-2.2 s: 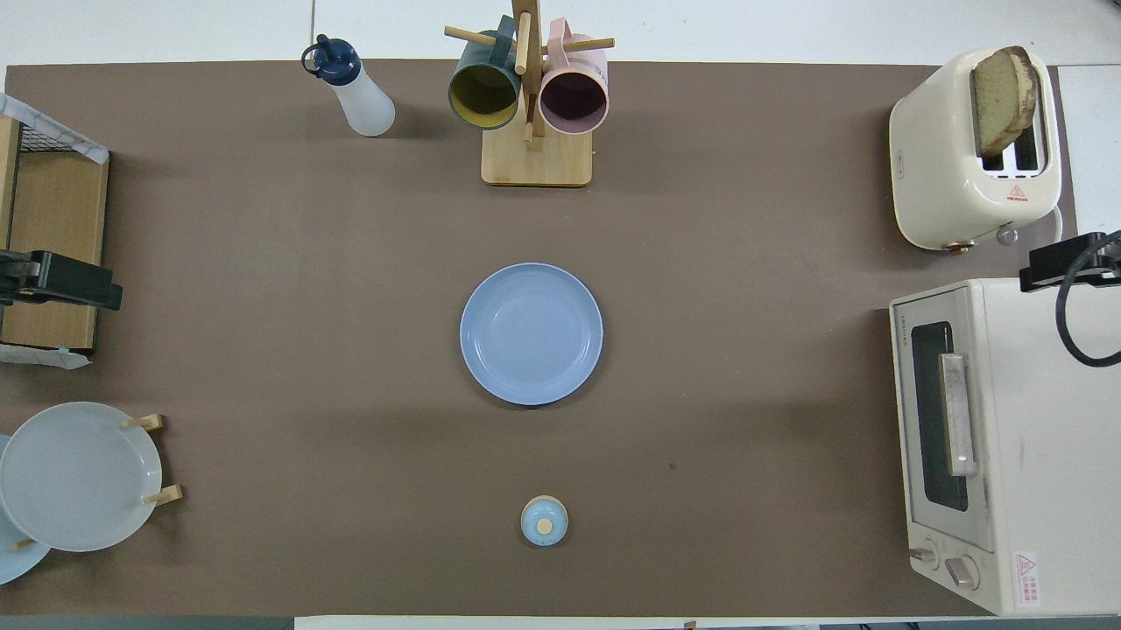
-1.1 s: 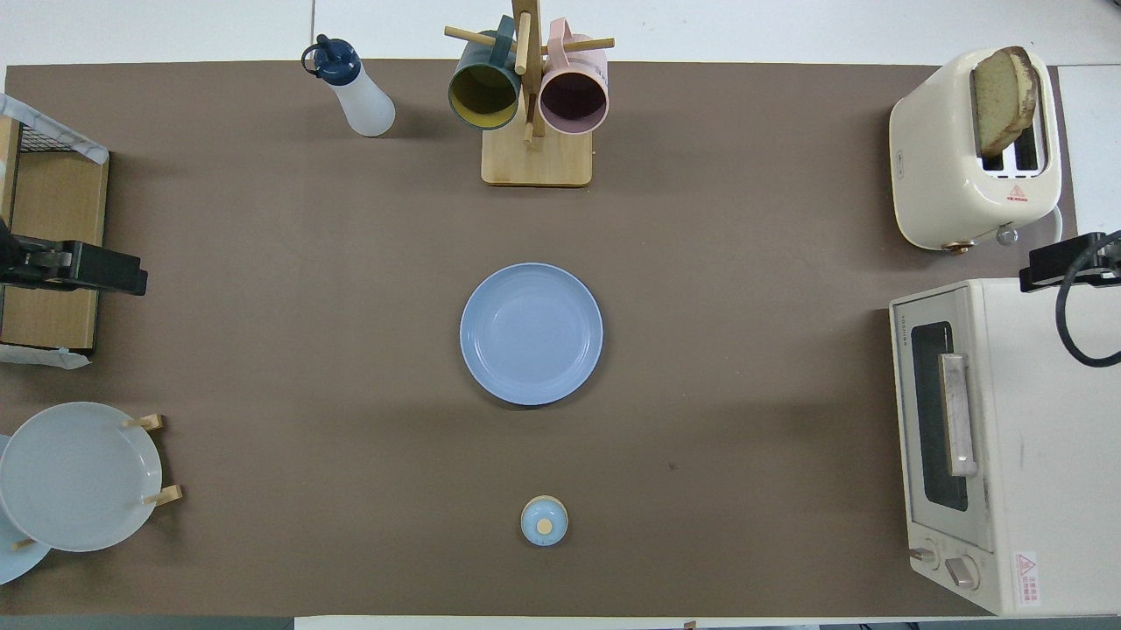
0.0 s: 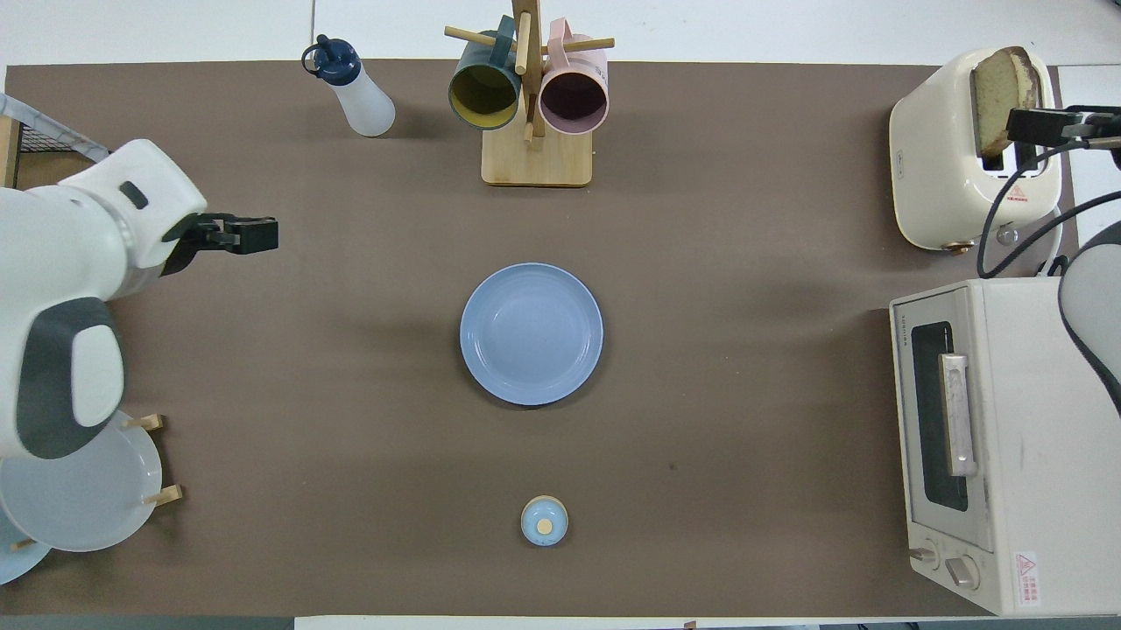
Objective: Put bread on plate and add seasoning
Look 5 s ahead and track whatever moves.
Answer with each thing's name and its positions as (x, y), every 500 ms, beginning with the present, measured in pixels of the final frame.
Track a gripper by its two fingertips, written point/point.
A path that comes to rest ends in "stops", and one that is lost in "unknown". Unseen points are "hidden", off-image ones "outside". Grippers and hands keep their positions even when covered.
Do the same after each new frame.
slice of bread: (1004, 103) (1004, 103) (1012, 100) (906, 145) (700, 252) (540, 334) (521, 333) (527, 327) (539, 331) (550, 336) (550, 335)
seasoning bottle with blue cap: (354, 89) (354, 89) (354, 89) (354, 89) (354, 89) (354, 89) (354, 88) (344, 79) (303, 86) (266, 172) (313, 355)
robot's left gripper: (281, 218)/(203, 209) (386, 194)/(323, 182) (393, 174)/(331, 166) (396, 137)/(334, 133) (388, 109)/(325, 107) (384, 103)/(322, 103) (393, 92)/(335, 94) (367, 80)/(330, 82) (325, 80)/(290, 79) (282, 204)/(250, 179) (330, 390)/(319, 352)
robot's right gripper: (1095, 110)/(1004, 111) (1067, 103)/(985, 108) (1031, 104)/(1016, 106) (938, 126)/(929, 130) (698, 252)/(691, 255) (533, 341)/(526, 341) (520, 340)/(514, 340) (553, 330)/(546, 329) (582, 333)/(527, 330) (641, 305)/(574, 291) (665, 297)/(597, 283)

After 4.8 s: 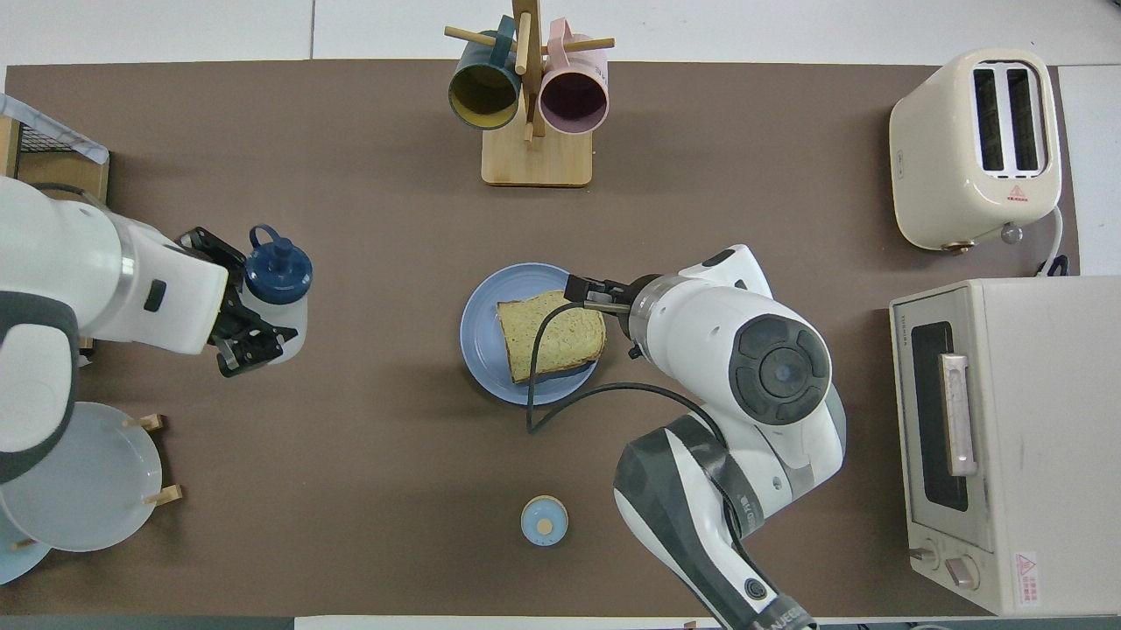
seasoning bottle with blue cap: (275, 303) (371, 435) (393, 448) stops
robot's left gripper: (283, 325)/(267, 288) (373, 455)/(363, 416) (401, 470)/(390, 431) stops
robot's right gripper: (647, 301)/(581, 286) (709, 297)/(633, 285) (561, 415)/(485, 413) (472, 447)/(423, 444) (447, 445)/(406, 444) (429, 447)/(420, 447) (427, 444)/(425, 444) (443, 442)/(408, 440) (440, 442)/(416, 441) (432, 439)/(420, 438) (430, 432)/(418, 431)

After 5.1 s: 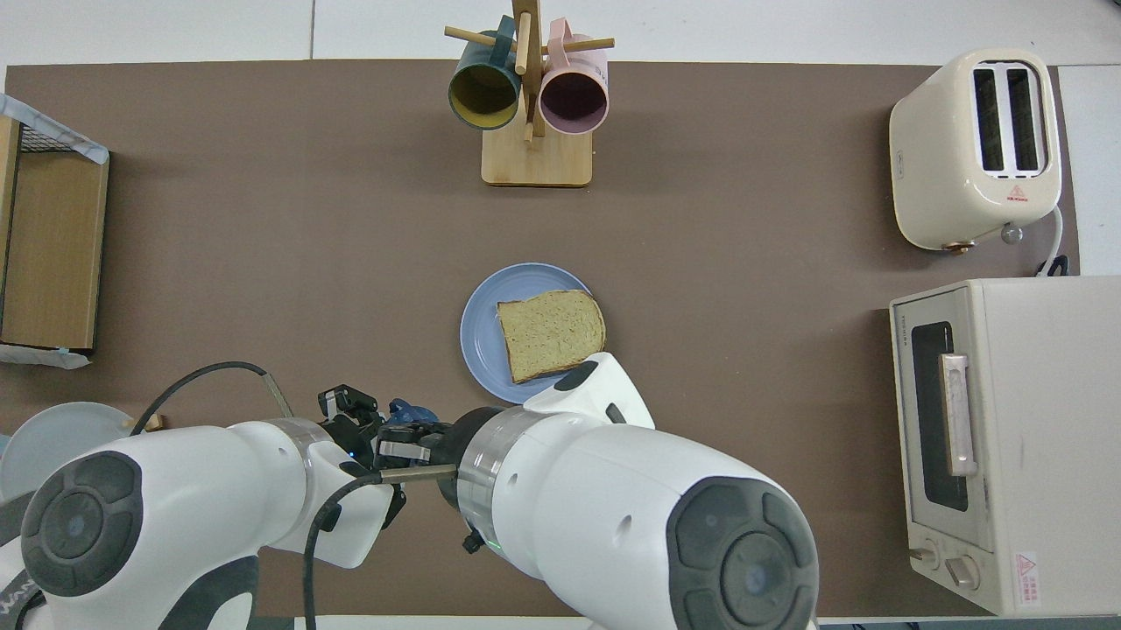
seasoning bottle with blue cap: (394, 445) (394, 445) (397, 444) (393, 402) (425, 367) (416, 361) (428, 335) (461, 311) (467, 304) (430, 272) (454, 289)
robot's left gripper: (405, 463)/(393, 424) (405, 467)/(393, 428) (406, 471)/(395, 432) (362, 431)/(348, 392) (379, 396)/(368, 358) (395, 376)/(395, 340) (394, 344)/(402, 308) (420, 309)/(435, 276) (412, 287)/(429, 255) (406, 273)/(424, 242) (418, 283)/(436, 252)
robot's right gripper: (430, 431)/(418, 430) (427, 417)/(415, 414) (487, 395)/(434, 377) (814, 295)/(731, 285) (1092, 285)/(982, 280) (1103, 282)/(998, 275) stops

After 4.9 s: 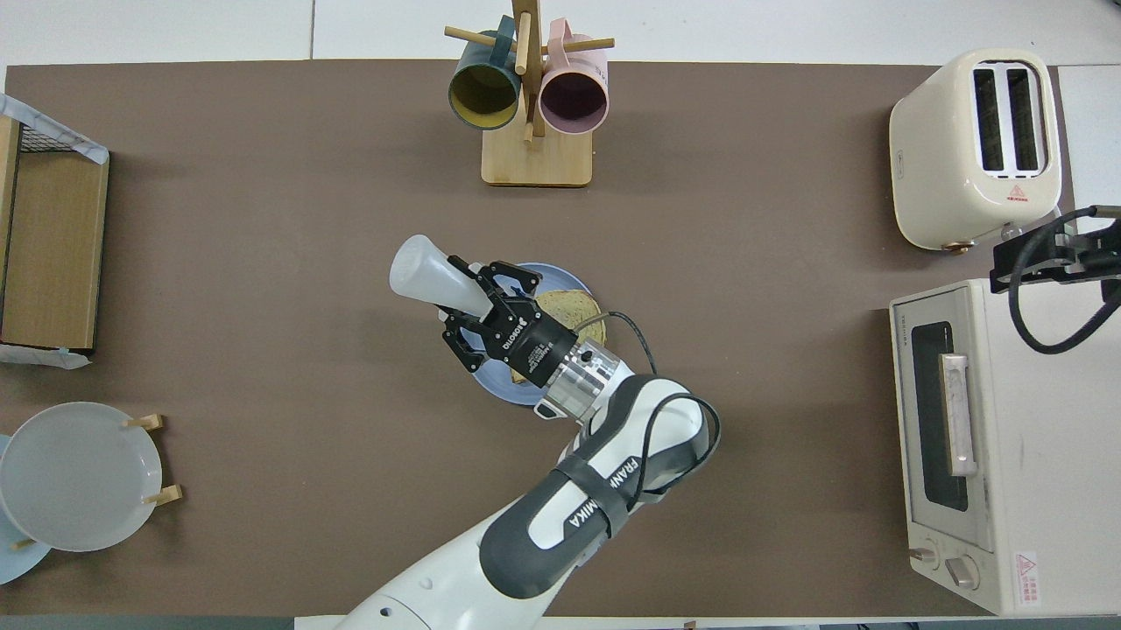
seasoning bottle with blue cap: (459, 292) (407, 258) (414, 264) (348, 225) (278, 150) (346, 136) (359, 131) stops
robot's left gripper: (429, 290)/(448, 259) (384, 262)/(401, 230) (428, 329)/(433, 295) (324, 261)/(291, 232) (314, 155)/(276, 144) (368, 140)/(336, 133) (378, 133)/(348, 127) (379, 135)/(348, 128) (379, 138)/(345, 130) (386, 158)/(328, 146) (368, 206)/(305, 191)

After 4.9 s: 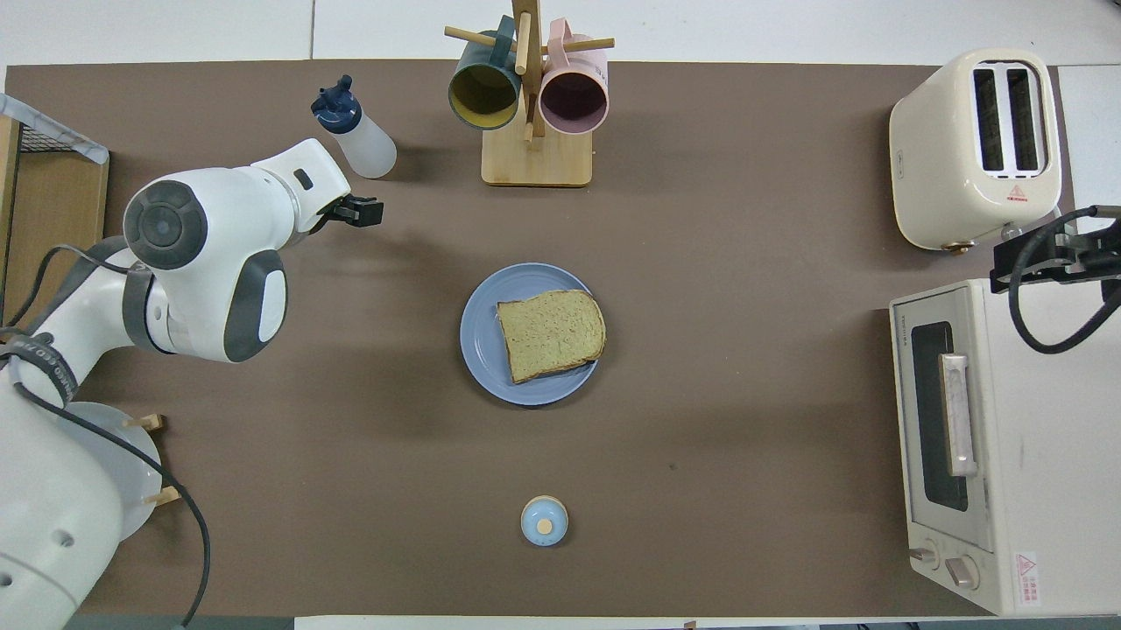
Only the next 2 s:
robot's left gripper: (368, 200)/(305, 186) (301, 245)/(221, 228) (105, 320)/(1, 301) (70, 317)/outside (65, 286)/outside

